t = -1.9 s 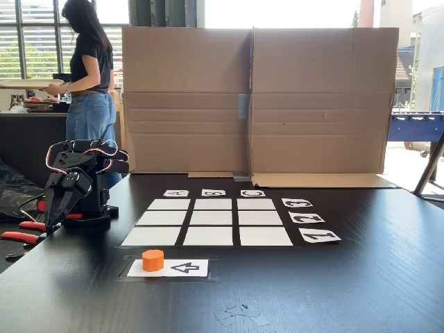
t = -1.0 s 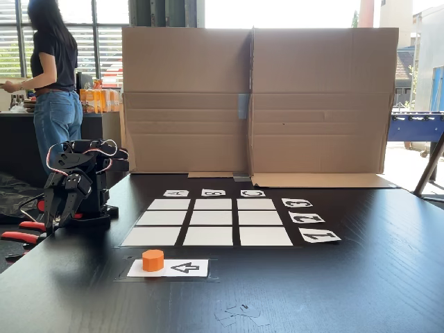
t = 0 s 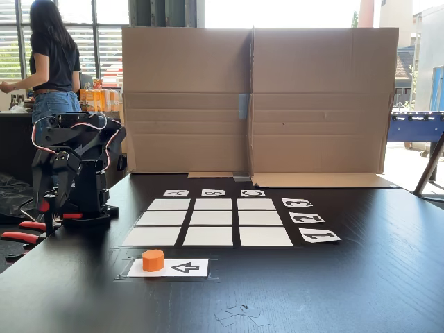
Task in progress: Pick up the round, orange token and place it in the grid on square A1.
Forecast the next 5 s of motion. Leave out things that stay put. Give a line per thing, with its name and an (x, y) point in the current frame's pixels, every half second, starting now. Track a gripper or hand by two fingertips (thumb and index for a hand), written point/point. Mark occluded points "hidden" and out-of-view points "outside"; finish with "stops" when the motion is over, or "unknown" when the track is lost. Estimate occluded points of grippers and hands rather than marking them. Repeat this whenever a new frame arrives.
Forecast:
black robot gripper: (38, 213)/(58, 213) (50, 214)/(78, 212) (76, 217)/(114, 213) (91, 234)/(133, 226) (108, 250)/(153, 241) (130, 252)/(173, 240) (132, 262)/(174, 248) (135, 264)/(176, 251) (138, 266)/(178, 254) (140, 269)/(175, 259) (143, 269)/(168, 263)
human hand on the left: (1, 83)/(0, 87) (3, 81)/(0, 86) (3, 81)/(0, 85) (3, 80)/(0, 85) (3, 82)/(0, 85) (6, 76)/(4, 86) (29, 106)/(26, 108) (21, 103)/(17, 105) outside outside outside

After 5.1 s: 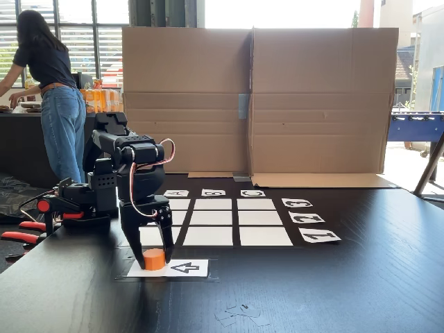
orange token: (154, 259) (155, 259) (150, 223) (145, 201) (138, 201) (135, 215) (141, 225) (148, 231) stops
black robot gripper: (144, 269)/(167, 264) (145, 268)/(168, 263) (140, 231)/(164, 226) (134, 209)/(158, 203) (129, 208)/(149, 202) (126, 222)/(146, 217) (132, 233)/(152, 228) (141, 239)/(158, 232) (142, 239)/(168, 228) (136, 229)/(171, 216) (112, 197)/(152, 187)
human hand on the left: outside outside outside (23, 108)/(18, 109) (11, 102)/(6, 104) outside outside outside outside outside outside

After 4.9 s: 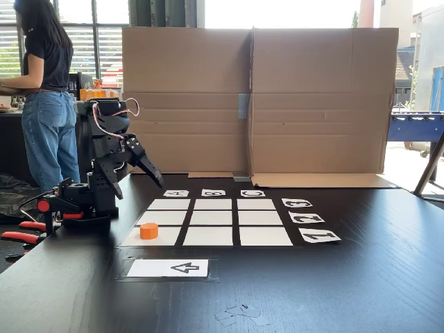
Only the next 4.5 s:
black robot gripper: (121, 199)/(163, 189) (72, 188)/(108, 181) (55, 214)/(74, 212) (51, 233)/(63, 229) (50, 236)/(56, 234) (49, 236)/(53, 234) stops

